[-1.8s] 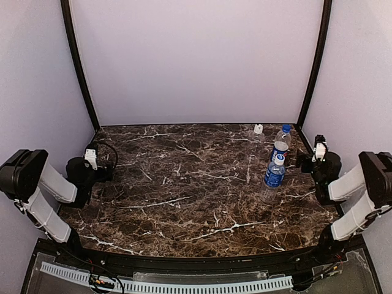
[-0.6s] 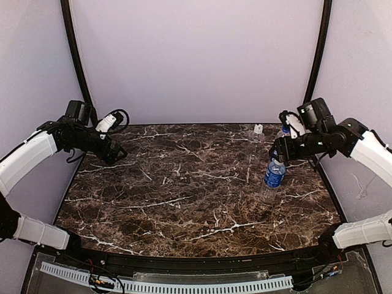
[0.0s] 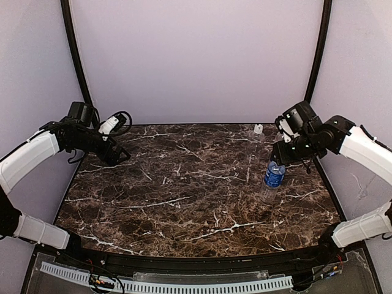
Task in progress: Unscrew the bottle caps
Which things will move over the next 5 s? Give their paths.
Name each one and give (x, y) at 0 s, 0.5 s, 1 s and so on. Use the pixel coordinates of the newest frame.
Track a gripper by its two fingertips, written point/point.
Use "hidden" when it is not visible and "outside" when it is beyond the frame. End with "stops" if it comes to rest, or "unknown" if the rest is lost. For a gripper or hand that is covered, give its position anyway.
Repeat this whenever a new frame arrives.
blue-label Pocari Sweat bottle: (273, 180) (273, 180) (251, 174) (188, 159) (155, 148) (152, 134) (152, 127) (155, 129) (152, 126) stops
white cap with blue top: (279, 159) (279, 159) (263, 150) (212, 132) (183, 124) (179, 115) (180, 118) (186, 131) (184, 128) stops
robot's left gripper: (116, 144)/(129, 157) (116, 144)/(130, 157) (116, 144)/(130, 156) (111, 153)/(120, 172) (135, 137)/(137, 166) (147, 142)/(148, 151) (143, 130)/(144, 142) (142, 118)/(143, 129) (141, 116)/(142, 127) (142, 116)/(144, 128) (143, 118)/(144, 130)
robot's right gripper: (273, 157)/(286, 154) (272, 158)/(284, 156) (270, 159)/(276, 157) (205, 129)/(209, 128) (174, 120)/(176, 119) (174, 111)/(177, 109) (180, 112)/(190, 114) (183, 121)/(193, 125) (184, 125)/(190, 129) (184, 127)/(188, 129) (182, 129)/(185, 128)

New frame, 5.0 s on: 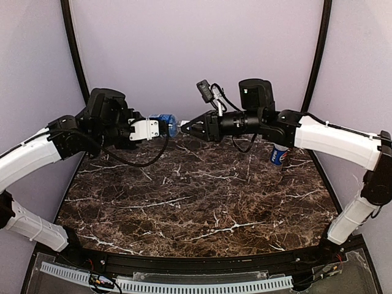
blue-label Pocari Sweat bottle: (154, 126) (151, 155) (157, 140) (159, 126) (157, 120) (157, 119) (157, 124) (154, 141) (154, 154) (162, 144) (162, 125)
white cap with blue top: (184, 126) (180, 157) (186, 139) (190, 126) (190, 121) (190, 120) (188, 125) (183, 143) (183, 155) (192, 144) (194, 126)
robot's left gripper: (143, 119)/(144, 131) (141, 155)/(139, 167) (146, 146)/(145, 159) (145, 118)/(147, 130) (145, 112)/(147, 124) (145, 112)/(147, 123) (145, 111)/(147, 122) (142, 139)/(141, 152) (141, 153)/(140, 165) (150, 137)/(150, 150) (149, 115)/(151, 127)
robot's right gripper: (182, 130)/(185, 128) (180, 162)/(180, 151) (184, 160)/(192, 121) (196, 125)/(207, 120) (191, 111)/(201, 118) (187, 121)/(193, 125) (187, 120)/(190, 122) (182, 154)/(184, 144) (180, 167)/(179, 148) (194, 159)/(204, 122) (198, 116)/(209, 119)

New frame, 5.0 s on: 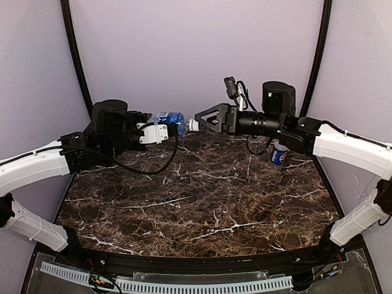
blue-label Pocari Sweat bottle: (162, 124) (161, 122) (161, 121) (159, 147) (156, 160) (160, 154) (163, 139) (161, 129) (160, 129) (159, 135) (154, 164)
white cap with blue top: (194, 125) (194, 123) (193, 123) (187, 148) (184, 162) (189, 156) (193, 141) (193, 132) (192, 131) (190, 138) (183, 170)
robot's left gripper: (149, 115)/(151, 126) (149, 113)/(151, 124) (149, 111)/(151, 123) (147, 135)/(147, 147) (144, 158)/(142, 171) (148, 154)/(146, 167) (150, 130)/(150, 141) (149, 118)/(150, 129) (149, 117)/(150, 129) (148, 126)/(148, 138) (143, 156)/(141, 168)
robot's right gripper: (196, 117)/(207, 121) (193, 119)/(199, 123) (194, 121)/(197, 123) (188, 150)/(190, 142) (186, 170)/(185, 160) (191, 180)/(193, 138) (197, 127)/(210, 119) (191, 134)/(199, 134) (193, 132)/(196, 132) (190, 142)/(194, 138) (187, 176)/(186, 166)

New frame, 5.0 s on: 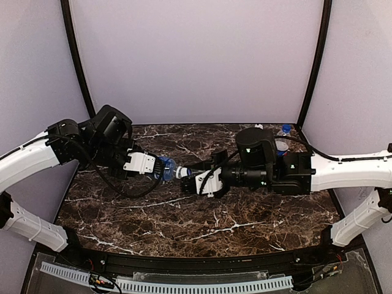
blue-label Pocari Sweat bottle: (154, 166) (157, 164) (152, 121) (151, 109) (151, 110) (153, 120) (155, 121) (160, 124) (188, 124) (207, 137) (212, 143)
white cap with blue top: (183, 173) hidden hidden (222, 201) stops
robot's left gripper: (143, 158)/(141, 169) (144, 157)/(142, 169) (140, 122)/(143, 134) (141, 118)/(145, 129) (145, 118)/(147, 130) (150, 131)/(150, 142) (151, 130)/(151, 141) (149, 119)/(151, 150) (125, 119)/(137, 147) (77, 157)/(100, 163) (94, 173)/(114, 173)
robot's right gripper: (187, 177)/(186, 168) (197, 157)/(198, 147) (216, 183)/(220, 179) (219, 204)/(227, 197) (196, 147)/(208, 127) (174, 113)/(178, 91) (168, 102)/(168, 90) (166, 101)/(168, 93) (191, 101)/(196, 98) (204, 122)/(210, 120) (205, 126)/(211, 123)

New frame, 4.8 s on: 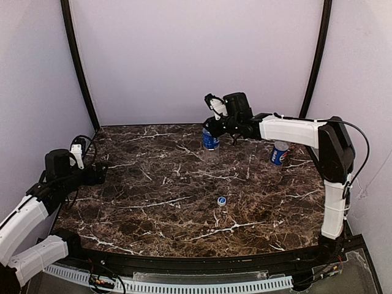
clear unlabeled bottle with white cap: (255, 145) (255, 145) (255, 145) (255, 145) (250, 140) (221, 108) (192, 76) (155, 95) (127, 136) (126, 138) (122, 130)
robot's left gripper: (86, 166)/(107, 165) (98, 171)/(117, 173) (98, 168)/(117, 171) (98, 168)/(116, 170) (99, 168)/(117, 170) (99, 168)/(117, 171) (100, 150)/(118, 161) (101, 122)/(117, 147) (115, 136)/(127, 159) (119, 137)/(128, 155) (112, 125)/(123, 142)
robot's right gripper: (205, 125)/(211, 123) (203, 127)/(215, 122) (203, 115)/(224, 106) (249, 111)/(270, 107) (251, 131)/(264, 128) (256, 129)/(260, 128) (240, 72)/(246, 70) (157, 98)/(163, 94) (142, 119)/(146, 116) (142, 121)/(146, 118) (138, 122)/(152, 115)

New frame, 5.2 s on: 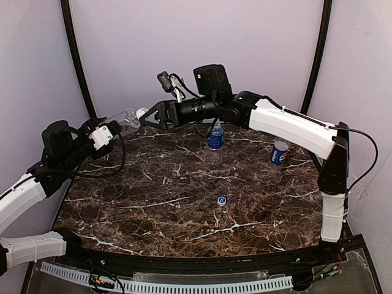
clear unlabeled bottle with white cap: (119, 124) (120, 123) (121, 123) (123, 126) (124, 137) (125, 158) (127, 165) (126, 155) (128, 134) stops
robot's left gripper: (106, 119)/(117, 136) (104, 112)/(113, 129) (105, 112)/(113, 129) (105, 112)/(114, 130) (114, 128)/(121, 148) (123, 163)/(126, 184) (125, 162)/(127, 182) (124, 151)/(128, 172) (113, 130)/(124, 148) stops
robot's right gripper: (142, 120)/(156, 117) (144, 116)/(152, 120) (144, 117)/(149, 120) (145, 119)/(148, 122) (147, 134)/(150, 129) (153, 168)/(150, 157) (151, 170)/(146, 152) (149, 167)/(149, 129) (156, 110)/(169, 108) (146, 117)/(156, 117) (146, 123)/(151, 123)

